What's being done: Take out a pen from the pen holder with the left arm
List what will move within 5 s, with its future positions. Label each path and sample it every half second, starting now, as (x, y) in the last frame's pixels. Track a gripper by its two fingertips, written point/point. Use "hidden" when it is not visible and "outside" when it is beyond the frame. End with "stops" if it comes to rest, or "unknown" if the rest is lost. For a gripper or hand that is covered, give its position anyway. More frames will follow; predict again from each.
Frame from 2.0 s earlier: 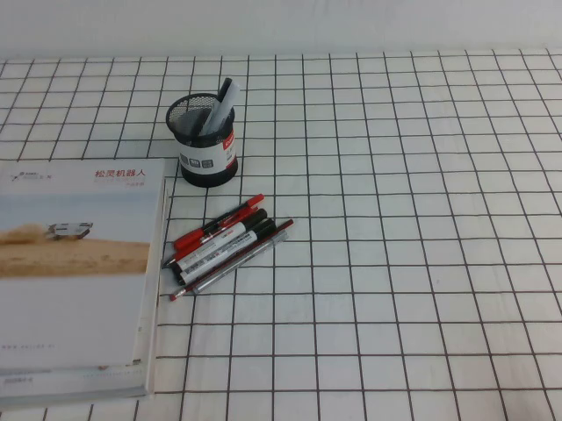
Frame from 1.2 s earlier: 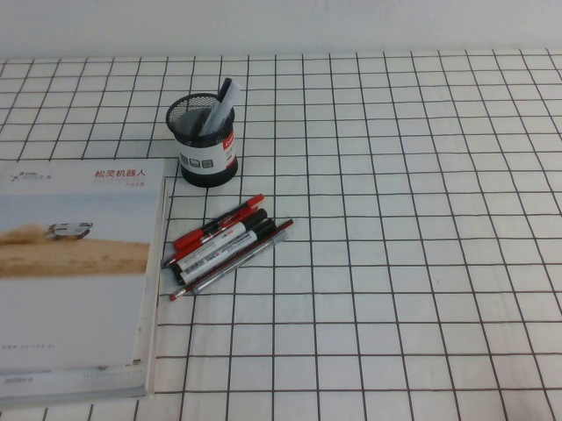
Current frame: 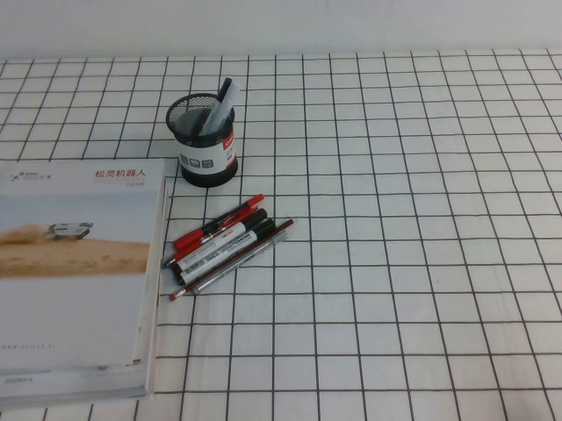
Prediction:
black robot gripper: outside outside outside outside outside (37, 218)/(45, 222) (122, 206)/(130, 211) (184, 140)/(195, 145) (206, 98)/(229, 106) (209, 96)/(250, 109) (209, 95)/(256, 108)

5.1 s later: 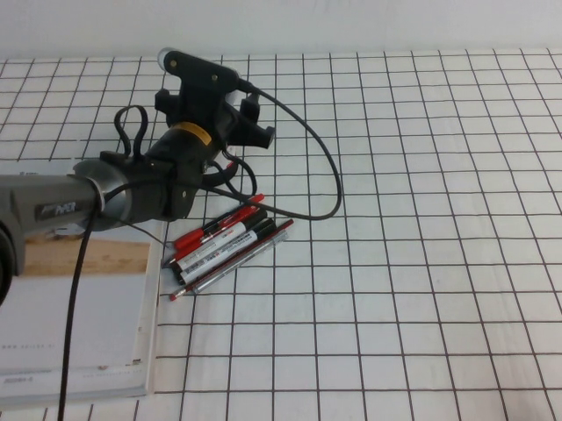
white translucent pen: (215, 118) (215, 118) (215, 118) hidden hidden (201, 93) (182, 98) (203, 224) (239, 287) (240, 286) (232, 276)
black robot gripper: (209, 95)/(256, 107) (211, 96)/(256, 109) (221, 96)/(249, 104) (228, 97)/(243, 101) (227, 96)/(239, 99) (218, 49)/(230, 53) (199, 28)/(214, 34) (228, 188)/(239, 196) (272, 260)/(281, 268) (272, 262)/(281, 270) (261, 252)/(270, 261)

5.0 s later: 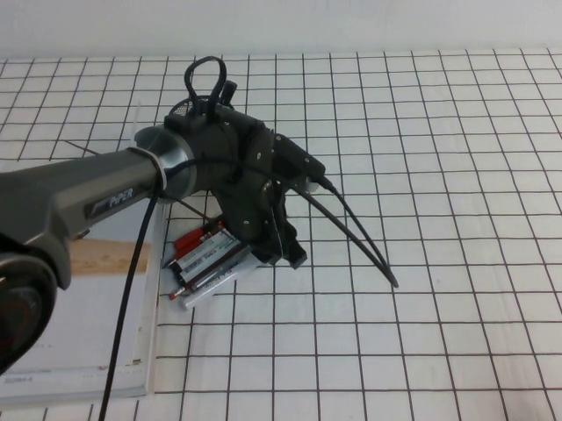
black robot gripper: (261, 252)/(270, 261) (256, 203)/(277, 216) (240, 136)/(267, 146) (163, 255)/(187, 263) (160, 265)/(181, 274) outside outside outside outside outside outside

